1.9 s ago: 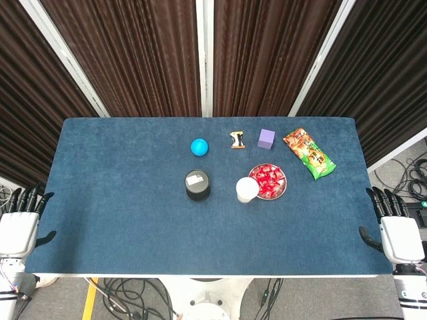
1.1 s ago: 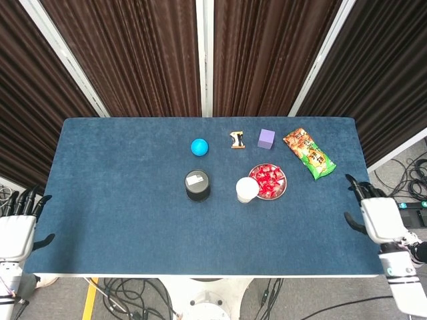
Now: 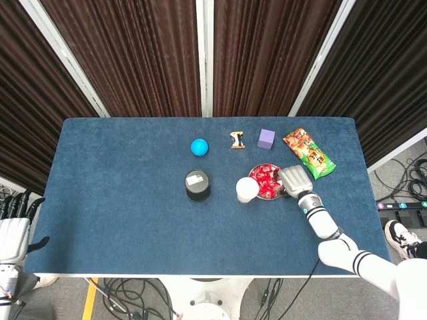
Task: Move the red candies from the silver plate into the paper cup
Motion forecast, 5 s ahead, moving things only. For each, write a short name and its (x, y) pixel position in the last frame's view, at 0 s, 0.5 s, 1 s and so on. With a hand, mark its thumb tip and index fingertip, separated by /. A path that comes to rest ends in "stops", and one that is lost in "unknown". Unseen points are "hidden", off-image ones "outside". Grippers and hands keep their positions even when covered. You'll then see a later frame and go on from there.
red wrapped candy: (274, 185) (273, 185) (274, 181) (255, 184) (247, 189) (245, 193) stops
red wrapped candy: (268, 191) (268, 191) (268, 191) (268, 191) hidden (268, 191) (268, 191) (269, 190) (271, 184) (265, 182) (251, 185)
left robot hand: (49, 237)/(44, 199) (46, 239)/(41, 199) (45, 239)/(39, 199) (44, 239)/(38, 200) (44, 241)/(37, 202) (44, 240)/(38, 202) (46, 241)/(40, 203) (45, 242)/(39, 203) (44, 242)/(38, 203) stops
right robot hand: (281, 193)/(276, 179) (275, 190)/(271, 180) (276, 185)/(273, 177) (258, 186)/(253, 178) (254, 189)/(248, 180) (269, 187)/(261, 171) (275, 195)/(268, 184) (273, 195)/(267, 185) (275, 188)/(270, 180) (269, 186)/(264, 178) (257, 189)/(250, 180)

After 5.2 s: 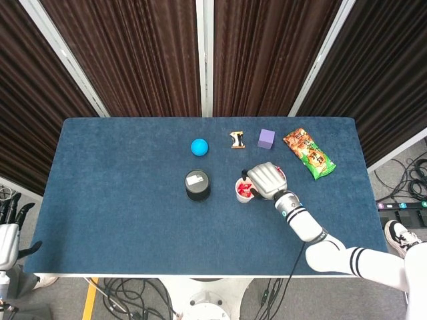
red wrapped candy: hidden (263, 183) (263, 183) (263, 183) (262, 183) (262, 181) (260, 178) (248, 185) (245, 188) stops
right robot hand: (252, 190)/(244, 180) (268, 185)/(260, 170) (273, 186)/(268, 172) (268, 189)/(263, 176) (266, 188)/(261, 177) (265, 185)/(261, 176) (262, 183)/(258, 175) (250, 189)/(242, 177) (251, 189)/(240, 172) (271, 186)/(263, 171) (268, 191)/(261, 179)

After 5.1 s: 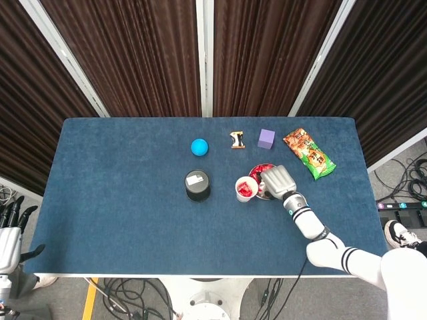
red wrapped candy: (260, 189) (259, 186) (265, 179) (256, 181) (246, 186) (244, 189) stops
red wrapped candy: hidden hidden hidden hidden hidden (278, 178) (278, 178) (276, 179) (274, 177) (261, 175) (247, 185)
right robot hand: (266, 193)/(259, 181) (262, 190)/(257, 180) (266, 183)/(262, 175) (260, 185)/(256, 177) (260, 184)/(254, 173) (272, 180)/(265, 165) (284, 185)/(279, 171) (279, 185)/(274, 174) (278, 181)/(274, 175) (264, 179)/(260, 171) (249, 188)/(243, 179)

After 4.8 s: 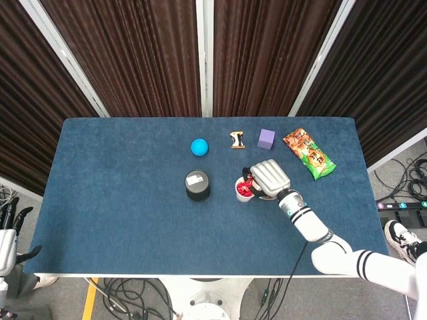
red wrapped candy: hidden hidden (269, 175) (269, 175) (267, 174) (256, 175) (246, 184) (245, 188) stops
right robot hand: (251, 187)/(246, 179) (247, 189)/(238, 178) (269, 184)/(262, 169) (275, 183)/(269, 170) (271, 180)/(266, 170) (258, 180)/(254, 172) (249, 187)/(242, 177) (264, 176)/(258, 165) (266, 177)/(261, 166) (263, 179)/(257, 168) (262, 178)/(258, 169)

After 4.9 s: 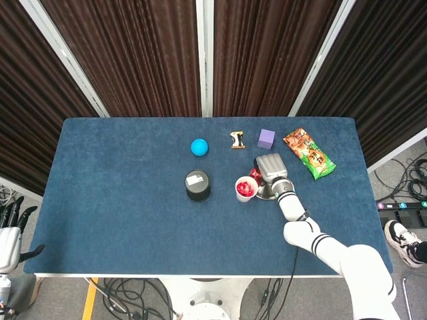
red wrapped candy: (256, 174) (261, 167) (248, 183) (246, 189) stops
red wrapped candy: (258, 179) (257, 181) hidden (257, 181) (257, 181) (257, 181) (258, 177) (257, 172) (246, 182) (245, 187) (245, 188)
right robot hand: (262, 179)/(258, 171) (264, 172)/(260, 163) (252, 187)/(248, 179) (256, 183)/(248, 169) (264, 184)/(259, 171) (260, 185)/(254, 175) (260, 182)/(255, 173) (258, 177)/(255, 169) (248, 186)/(243, 178) (253, 187)/(246, 177) (274, 180)/(269, 167)

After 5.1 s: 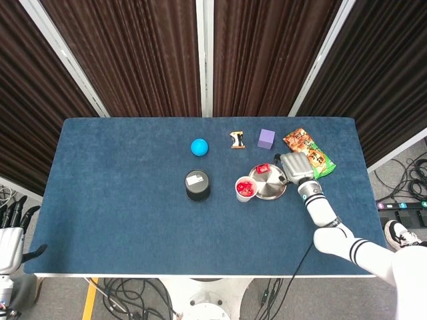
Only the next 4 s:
red wrapped candy: (263, 169) (262, 169) (260, 172) (259, 174) (257, 174) (256, 174) (246, 185) (244, 187) (244, 187)
right robot hand: (280, 178)/(276, 164) (271, 179)/(266, 166) (266, 179)/(261, 167) (264, 180)/(259, 170) (262, 179)/(258, 170) (258, 178)/(255, 171) (251, 187)/(245, 178) (256, 184)/(248, 170) (312, 190)/(308, 164)

